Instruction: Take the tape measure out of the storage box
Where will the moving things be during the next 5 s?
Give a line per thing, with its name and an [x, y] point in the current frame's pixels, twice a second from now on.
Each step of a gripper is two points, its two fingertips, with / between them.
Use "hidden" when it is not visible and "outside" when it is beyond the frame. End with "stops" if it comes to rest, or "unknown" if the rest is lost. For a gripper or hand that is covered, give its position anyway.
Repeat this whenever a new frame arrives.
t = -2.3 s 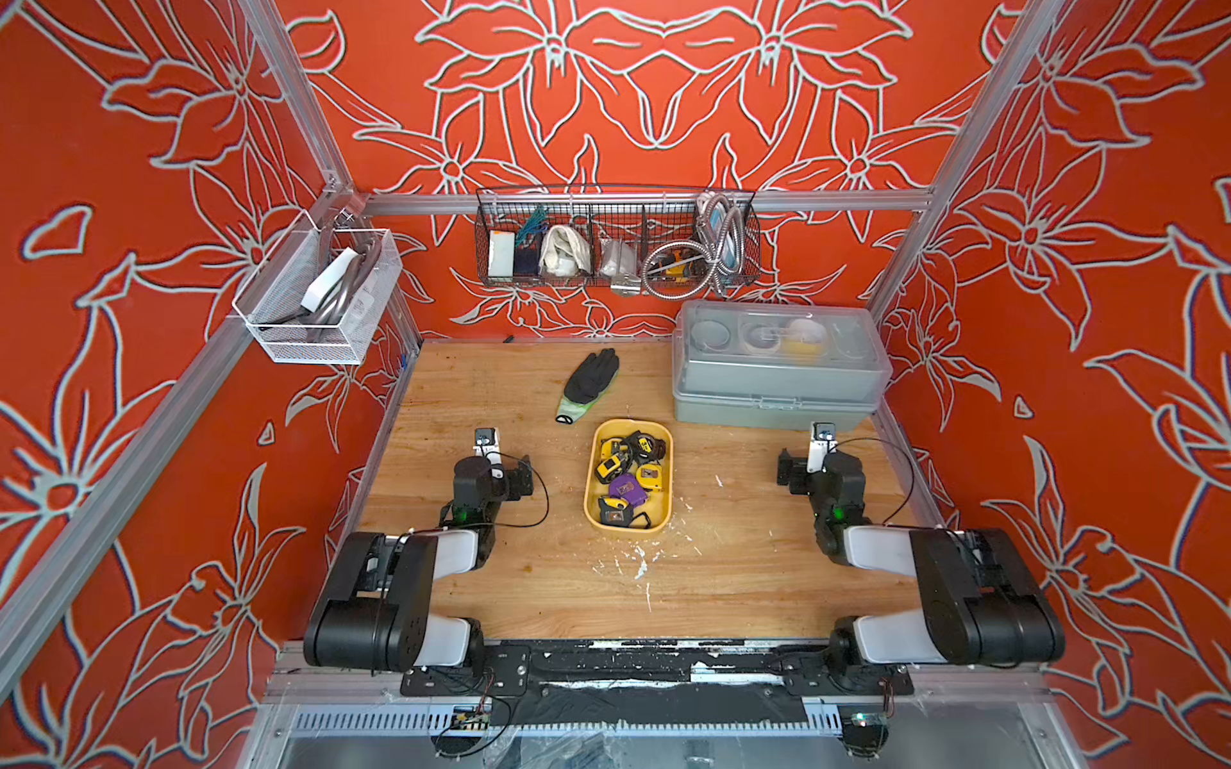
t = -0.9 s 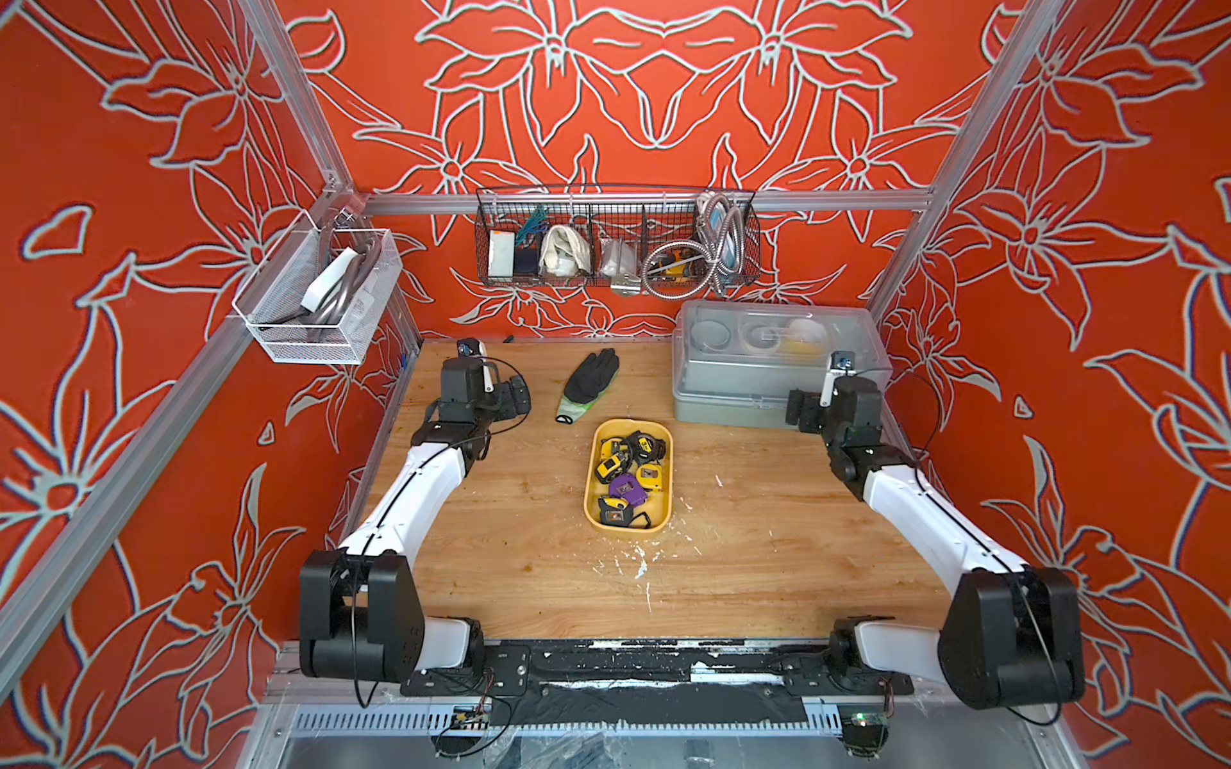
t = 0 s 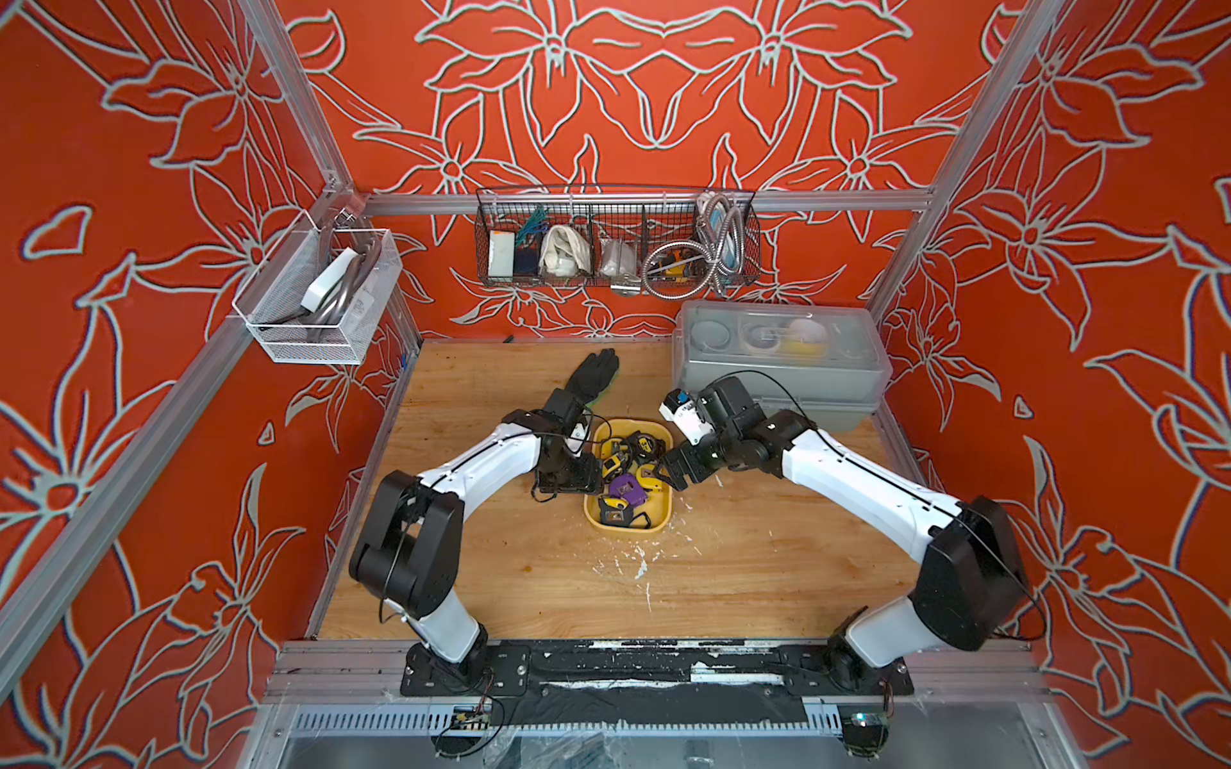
round black and yellow tape measure: [644, 448] [633, 452] [622, 456] [614, 457] [606, 458] [601, 459] [608, 456] [629, 456] [638, 474] [642, 480] [648, 483]
robot's left gripper: [570, 489]/[602, 490] [584, 488]/[593, 487] [558, 513]/[582, 508] [557, 460]/[600, 458] [576, 474]/[614, 486] [587, 479]/[605, 487] [592, 465]/[606, 469] [631, 458]/[644, 458] [639, 469]/[651, 467] [640, 479]/[653, 478] [644, 482]/[657, 480]
robot's right gripper: [656, 472]/[690, 450] [638, 472]/[669, 448] [622, 491]/[649, 463] [627, 470]/[656, 441] [692, 470]/[726, 450] [699, 478]/[735, 458] [697, 494]/[731, 473] [685, 514]/[708, 474] [646, 525]/[661, 473] [634, 509]/[651, 462] [633, 498]/[643, 469]

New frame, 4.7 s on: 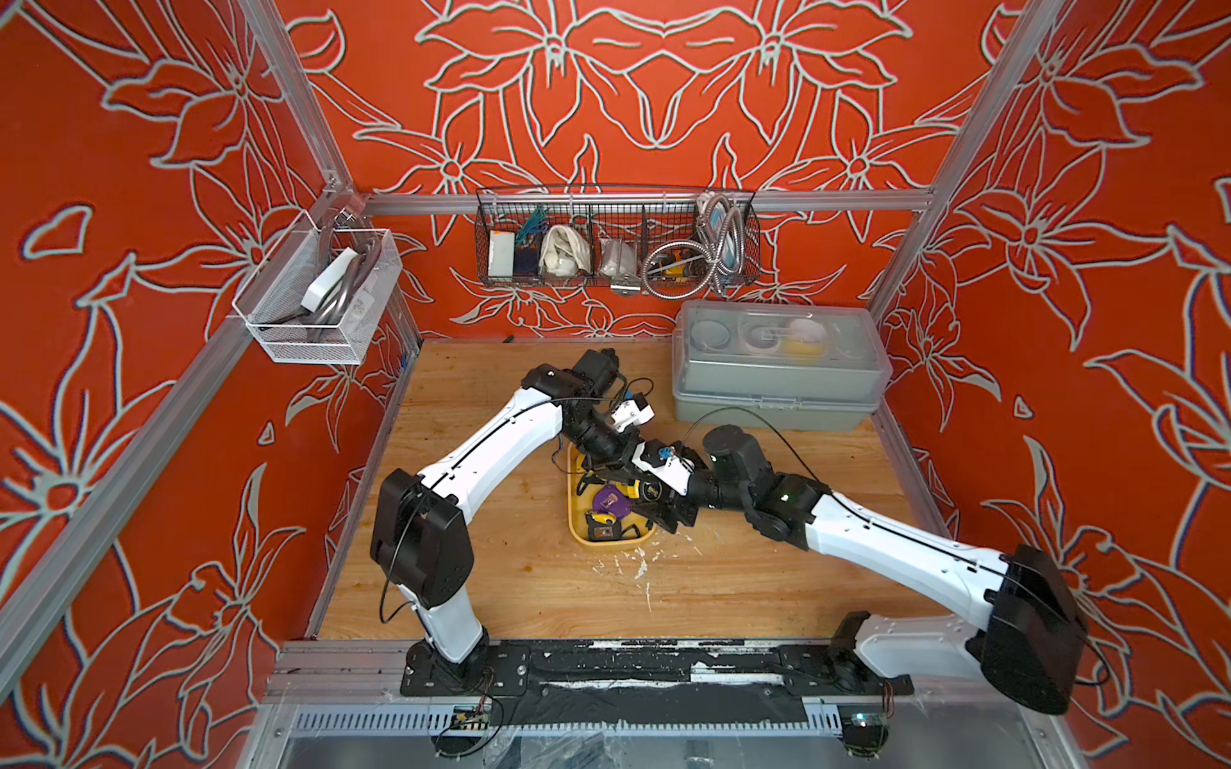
round black and yellow tape measure: [646, 483] [650, 483] [751, 468] [784, 480] [782, 487] stops
purple tape measure: [612, 502] [612, 502] [612, 502] [611, 502] [608, 502] [610, 504] [616, 498] [634, 467] [641, 467] [647, 464] [649, 461]
robot's left gripper: [644, 483]/[657, 481] [623, 474]/[663, 471] [597, 441]/[641, 444] [589, 490]/[632, 506] [595, 503]/[635, 522] [601, 503]/[631, 518] [607, 487]/[637, 501] [612, 471]/[642, 486] [620, 464]/[649, 481] [627, 463]/[656, 479] [626, 455]/[656, 473]
robot's right gripper: [632, 505]/[649, 459] [639, 488]/[653, 459] [747, 464]/[775, 457] [772, 482]/[801, 485] [767, 487]/[803, 491] [771, 462]/[819, 468] [747, 467]/[789, 469] [707, 467]/[726, 468] [664, 460]/[674, 461] [640, 453]/[648, 457] [639, 452]/[643, 456]

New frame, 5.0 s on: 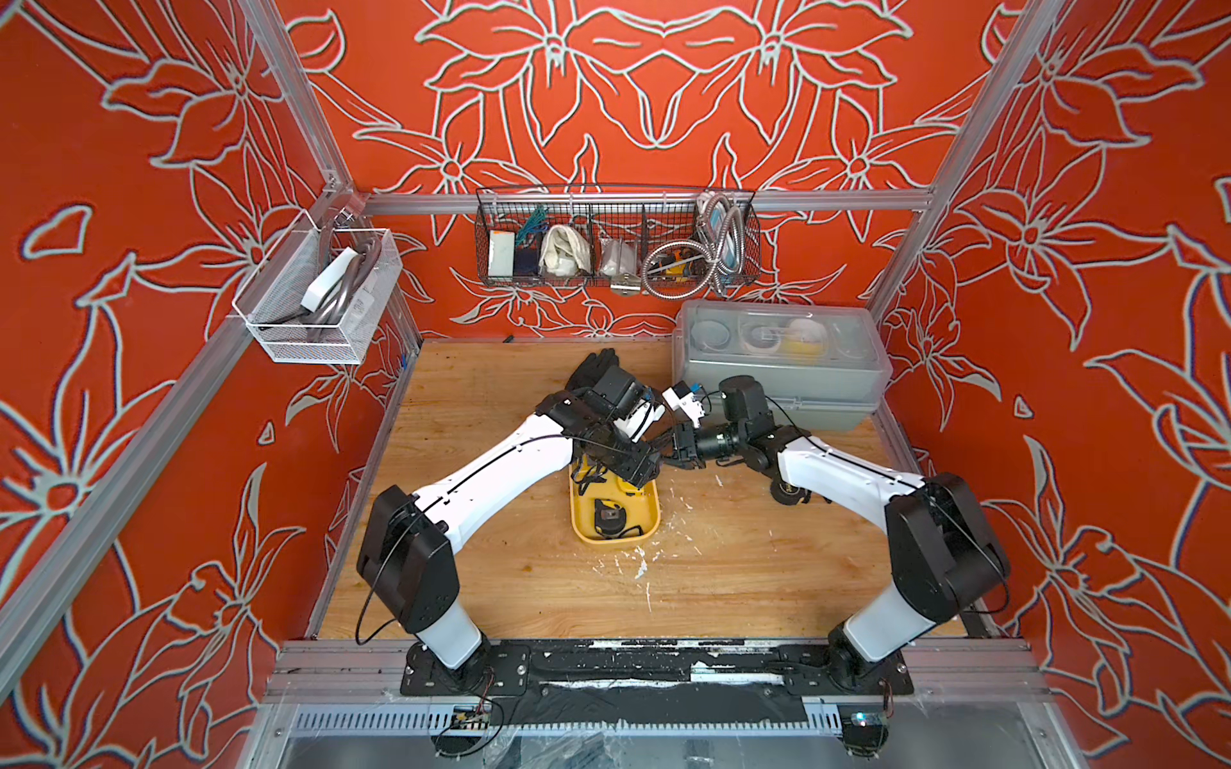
purple tape measure: [648, 461] [662, 456] [731, 471] [741, 508] stops
black tape measure with wrist loop: [610, 519] [610, 519] [610, 519] [609, 519] [606, 516] [607, 506] [611, 486] [625, 483] [637, 481] [640, 477] [696, 459]
robot's left gripper: [627, 455]/[656, 473] [613, 431]/[656, 453] [603, 465]/[645, 482] [581, 499]/[626, 513] [578, 516]/[624, 527] [587, 525]/[615, 532] [599, 497]/[627, 508] [616, 485]/[640, 503] [626, 479]/[649, 499] [623, 473]/[647, 495] [612, 441]/[655, 467]
robot's right gripper: [639, 453]/[644, 456] [658, 441]/[662, 446] [734, 463]/[741, 469] [741, 500]/[749, 506] [741, 472]/[770, 486] [739, 449]/[767, 457] [709, 468]/[727, 475] [661, 469]/[669, 470] [639, 474]/[646, 476] [631, 474]/[634, 476] [687, 457]/[692, 461]

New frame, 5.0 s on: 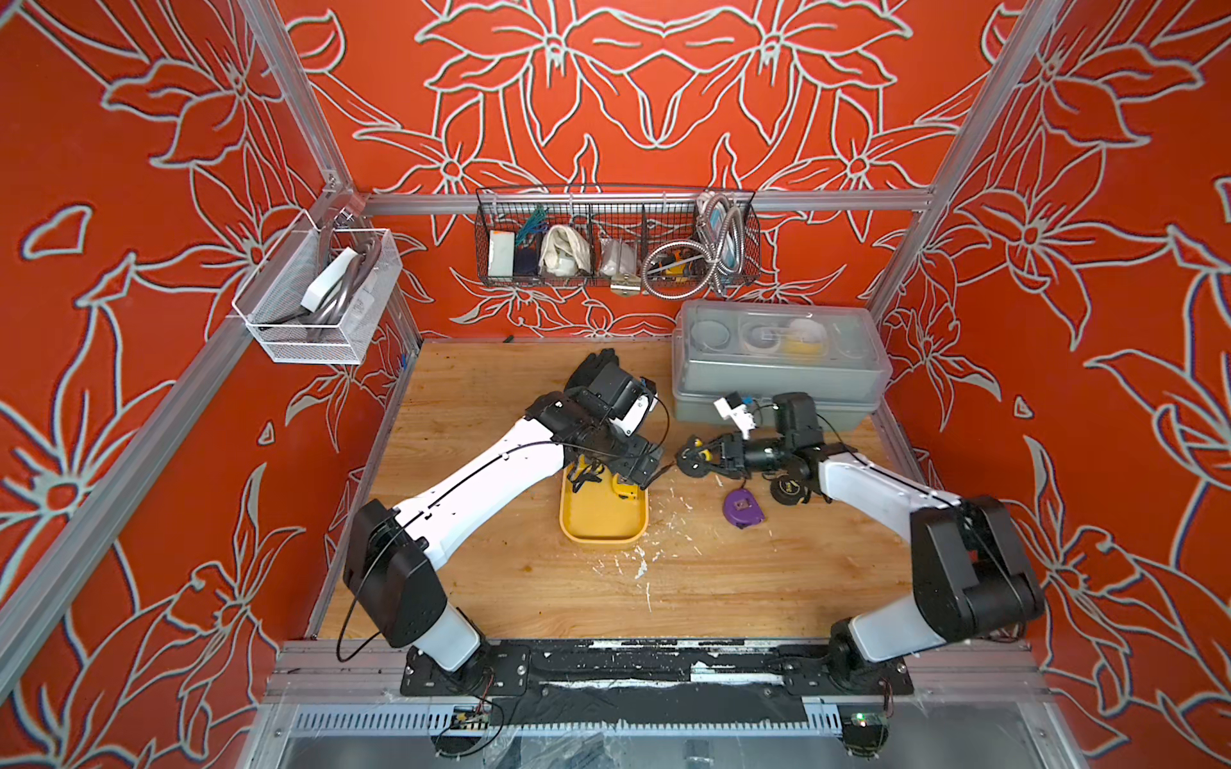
yellow tape measure with label: [625, 484] [625, 484] [622, 484] hidden hidden hidden [592, 494] [596, 492] [596, 492] [620, 483] [632, 486]
robot's left gripper: [612, 441]/[655, 467] [607, 478]/[649, 496] [600, 475]/[644, 490] [582, 475]/[626, 488] [593, 487]/[636, 498] [585, 493]/[622, 499] [583, 481]/[627, 487] [574, 493]/[617, 502] [586, 496]/[611, 502] [608, 479]/[631, 491] [618, 481]/[640, 496]
robot's right gripper: [687, 457]/[691, 461] [698, 480]/[705, 486] [701, 475]/[710, 480] [698, 458]/[725, 467] [705, 444]/[735, 447] [703, 456]/[733, 458] [700, 461]/[730, 462] [699, 461]/[729, 463] [696, 463]/[724, 465] [669, 465]/[679, 464] [637, 479]/[642, 479]

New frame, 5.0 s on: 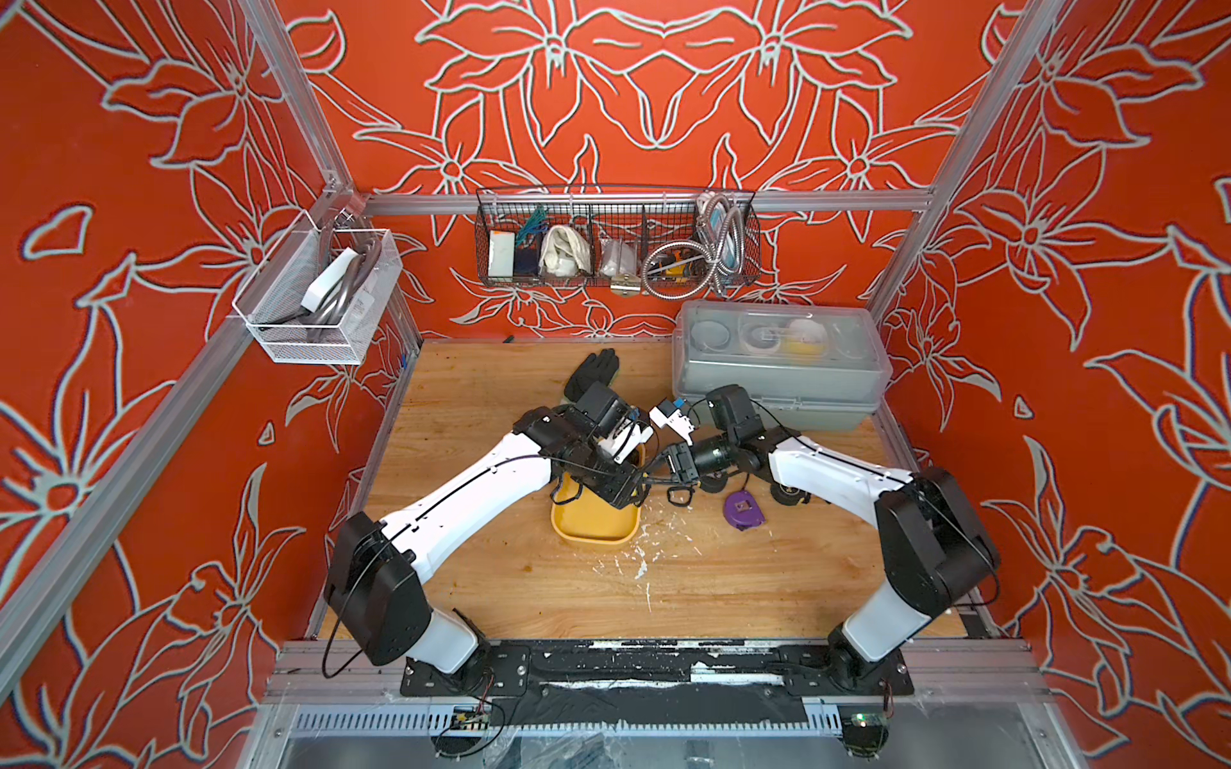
yellow tape measure with label: [633, 486] [638, 480] [660, 480] [717, 504] [727, 551] stops
black tape measure with yellow label: hidden hidden hidden [621, 458] [621, 458] [621, 458] [621, 459] [623, 454] [632, 481] [642, 488] [645, 486]
robot's left gripper: [618, 481]/[640, 497] [618, 476]/[640, 493] [594, 445]/[639, 467] [583, 461]/[626, 472] [596, 458]/[638, 470] [599, 455]/[635, 467] [607, 454]/[633, 463] [605, 450]/[633, 460] [616, 473]/[642, 488] stops
robot's right gripper: [635, 479]/[641, 479] [624, 478]/[627, 479] [645, 454]/[647, 455] [715, 510]/[719, 513] [721, 548]/[727, 552] [712, 533]/[738, 545] [712, 518]/[738, 528] [707, 494]/[727, 501] [668, 458]/[677, 464] [634, 474]/[640, 479] [625, 478]/[628, 483]

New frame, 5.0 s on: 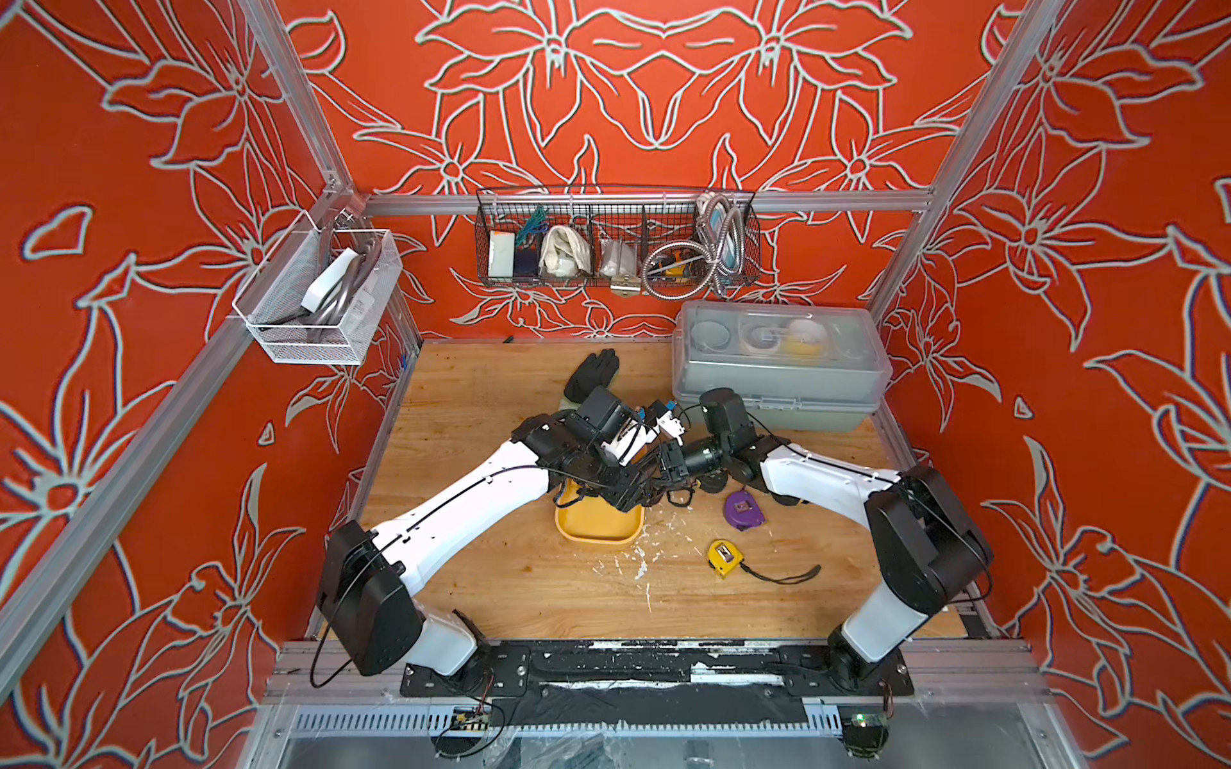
black tape measure with yellow label: [644, 486] [649, 480] [689, 500] [700, 525] stops
robot's left gripper: [620, 474]/[645, 494] [609, 457]/[651, 485] [576, 460]/[622, 473] [573, 484]/[618, 494] [572, 479]/[616, 489] [577, 480]/[619, 490] [589, 471]/[633, 485] [585, 461]/[628, 473] [590, 456]/[632, 466] [601, 452]/[635, 459] [596, 464]/[633, 470]
robot's right gripper: [625, 478]/[628, 483] [631, 472]/[634, 477] [695, 486]/[701, 492] [696, 519]/[706, 523] [688, 519]/[712, 523] [691, 489]/[720, 486] stops

